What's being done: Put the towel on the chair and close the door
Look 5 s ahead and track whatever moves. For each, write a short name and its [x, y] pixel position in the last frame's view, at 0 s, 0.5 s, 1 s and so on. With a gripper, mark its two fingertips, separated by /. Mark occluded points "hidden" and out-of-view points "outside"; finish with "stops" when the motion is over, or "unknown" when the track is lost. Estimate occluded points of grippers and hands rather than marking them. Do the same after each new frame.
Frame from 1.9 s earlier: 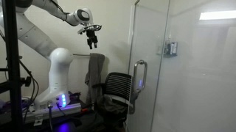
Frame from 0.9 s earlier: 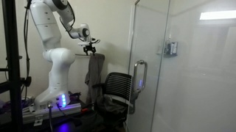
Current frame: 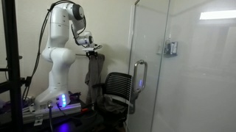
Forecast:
gray towel: [95, 77] [95, 77] [95, 77] [95, 74] [96, 70] [97, 67] [105, 55] [108, 43] [114, 48] [113, 61] [106, 74]
gripper: [96, 59]/[90, 59] [97, 59]/[92, 59] [96, 61]/[92, 61] [96, 61]/[95, 61] [102, 54]/[102, 54] [107, 43]/[107, 43] [110, 27]/[110, 27] [112, 6]/[112, 6] [116, 5]/[116, 6] [116, 33]/[116, 33] [108, 49]/[107, 49]

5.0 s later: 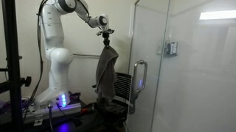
gray towel: [106, 74] [108, 81] [109, 87] [110, 94] [110, 101] [110, 105] stops
gripper: [108, 49]/[107, 49] [109, 56]/[108, 57] [114, 63]/[113, 63] [114, 62]/[113, 61] [109, 57]/[107, 58] [103, 37]/[104, 43] [99, 24]/[103, 32] [99, 23]/[106, 31] [98, 17]/[110, 24] [92, 12]/[107, 18] [107, 26]/[121, 26]

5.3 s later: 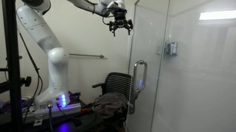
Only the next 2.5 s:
glass shower door: [184, 67] [184, 67] [185, 67] [186, 67] [187, 67] [192, 67]
gripper: [115, 35]/[129, 34] [124, 33]/[135, 31] [130, 42]/[138, 39] [130, 41]/[138, 39] [132, 50]/[142, 47] [143, 52]/[153, 49]

